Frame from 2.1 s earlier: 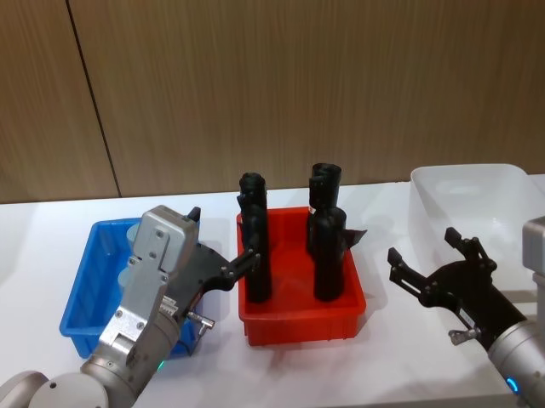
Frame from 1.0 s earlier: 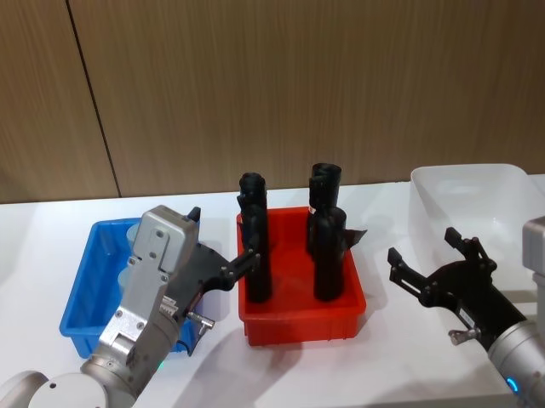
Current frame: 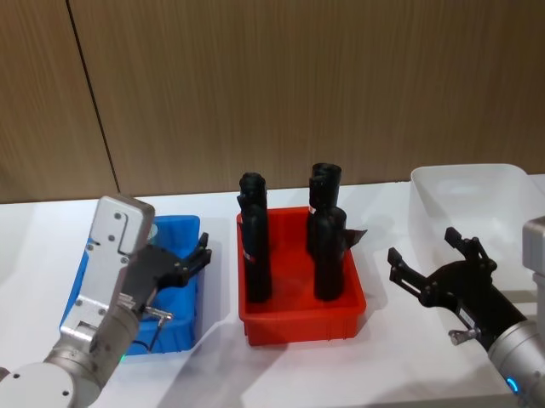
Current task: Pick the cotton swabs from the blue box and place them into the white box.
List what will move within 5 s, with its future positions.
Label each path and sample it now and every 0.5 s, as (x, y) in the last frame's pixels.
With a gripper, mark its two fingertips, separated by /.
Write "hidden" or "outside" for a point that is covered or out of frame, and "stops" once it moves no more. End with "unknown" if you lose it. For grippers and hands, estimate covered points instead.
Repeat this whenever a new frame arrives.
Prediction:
cotton swab jar with light blue lid: (139, 292) (139, 292) (139, 292) (139, 292) (139, 292) (140, 292) (140, 292) (141, 291) (141, 283) (154, 243) (204, 202)
robot's left gripper: (145, 224)/(202, 243) (124, 239)/(179, 251) (123, 246)/(174, 253) (121, 252)/(169, 255) (118, 262)/(165, 263) (117, 269)/(163, 269) (113, 276)/(160, 277) (120, 280)/(158, 281) (123, 268)/(155, 272) (139, 224)/(172, 233) (184, 185)/(217, 196)

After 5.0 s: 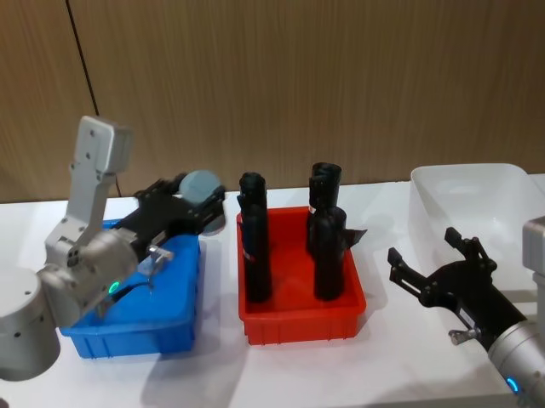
cotton swab jar with light blue lid: (204, 202) (273, 178) (334, 161) (366, 154) (377, 153) stops
robot's left gripper: (184, 185)/(217, 196) (256, 156)/(288, 170) (316, 136)/(347, 151) (350, 129)/(381, 144) (361, 127)/(392, 142) (365, 126)/(395, 142) stops
robot's right gripper: (391, 251)/(446, 231) (391, 251)/(446, 231) (391, 251)/(446, 231) (391, 251)/(446, 231) (391, 250)/(446, 230) (387, 234)/(443, 210) (379, 213)/(435, 186) (377, 195)/(433, 167) (370, 187)/(425, 158) (357, 187)/(411, 156) (359, 179)/(397, 156)

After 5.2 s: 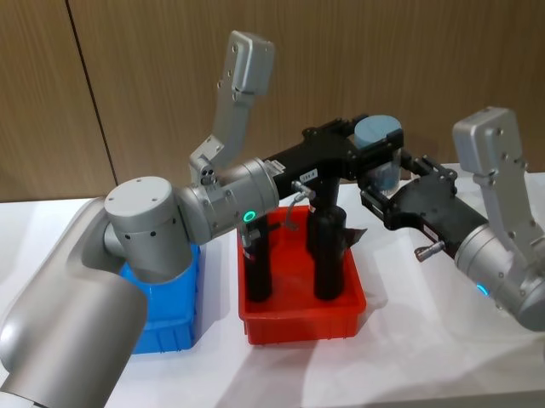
cotton swab jar with light blue lid: (378, 154) (386, 159) (393, 164) (417, 174) (465, 191) (496, 224) (510, 252) stops
robot's left gripper: (366, 126)/(396, 141) (359, 124)/(402, 146) (358, 124)/(403, 146) (358, 124)/(403, 146) (358, 124)/(403, 146) (358, 124)/(403, 146) (358, 124)/(403, 146) (358, 124)/(403, 146) (338, 137)/(383, 159) (284, 169)/(332, 193) (238, 195)/(289, 220)
robot's right gripper: (361, 176)/(395, 155) (361, 170)/(396, 150) (365, 173)/(400, 153) (397, 194)/(431, 178) (454, 204)/(488, 193) (485, 224)/(518, 214) (488, 237)/(538, 222) (492, 239)/(541, 225) (481, 240)/(530, 224) (446, 242)/(496, 225) (415, 246)/(467, 228)

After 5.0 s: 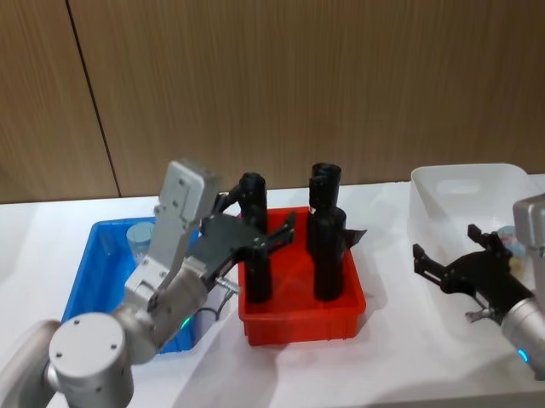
robot's left gripper: (238, 195)/(289, 220) (200, 215)/(255, 240) (196, 217)/(252, 242) stops
robot's right gripper: (415, 246)/(467, 228) (393, 251)/(447, 231) (391, 251)/(446, 231) (383, 249)/(436, 228) (367, 238)/(414, 216) (350, 223)/(391, 201) (334, 219)/(371, 198) (316, 221)/(349, 198) (303, 223)/(334, 199) (297, 224)/(328, 198) (299, 219)/(329, 193)

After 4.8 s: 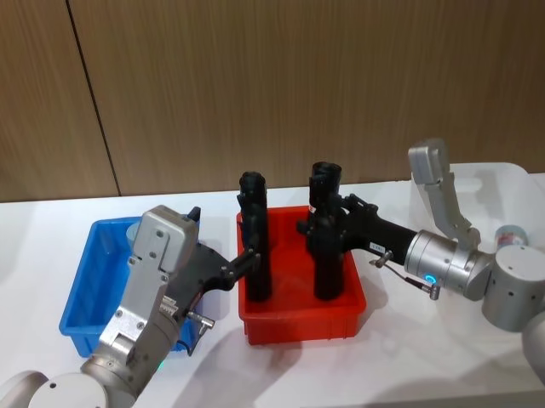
black roll of garbage bags: (329, 253) (329, 253) (329, 253) (329, 253) (330, 248) (333, 234) (340, 214) (370, 174) (421, 152) (479, 161) (472, 218)
robot's right gripper: (298, 221)/(329, 196) (301, 215)/(332, 189) (305, 221)/(336, 195) (309, 226)/(340, 201) (314, 226)/(340, 206) (321, 219)/(338, 205) (327, 189)/(345, 175) (361, 144)/(383, 129) (410, 119)/(435, 106) (465, 126)/(494, 115) (493, 148)/(529, 137)

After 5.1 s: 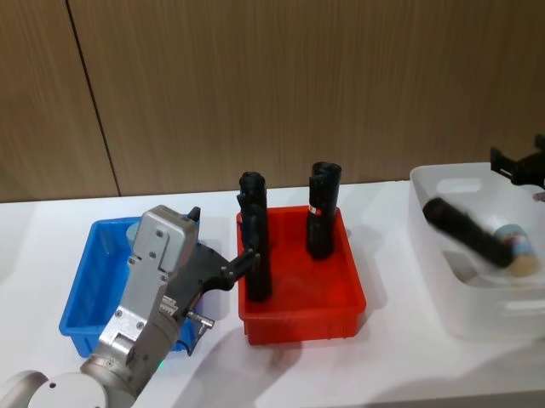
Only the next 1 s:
robot's right gripper: (493, 150)/(534, 138) (497, 151)/outside (498, 150)/outside

